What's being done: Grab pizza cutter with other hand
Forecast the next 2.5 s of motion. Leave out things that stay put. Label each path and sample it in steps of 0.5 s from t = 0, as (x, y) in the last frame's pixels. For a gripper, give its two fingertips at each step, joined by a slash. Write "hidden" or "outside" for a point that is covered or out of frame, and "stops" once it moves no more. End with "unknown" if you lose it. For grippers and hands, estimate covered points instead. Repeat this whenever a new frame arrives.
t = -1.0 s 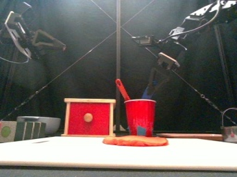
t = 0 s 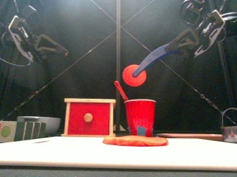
pizza cutter with blue handle and red wheel: (148, 62) (135, 70) (122, 78) (110, 85) (99, 91) (96, 90)
robot's left gripper: (60, 48)/(60, 48) (61, 48)/(61, 48) (61, 48)/(61, 48) (77, 64)/(71, 53) (93, 82)/(90, 72) (95, 87)/(92, 78)
robot's right gripper: (170, 44)/(168, 48) (160, 63)/(158, 67) (156, 71)/(154, 75) (142, 65)/(140, 69) (132, 68)/(131, 72) (130, 67)/(129, 71)

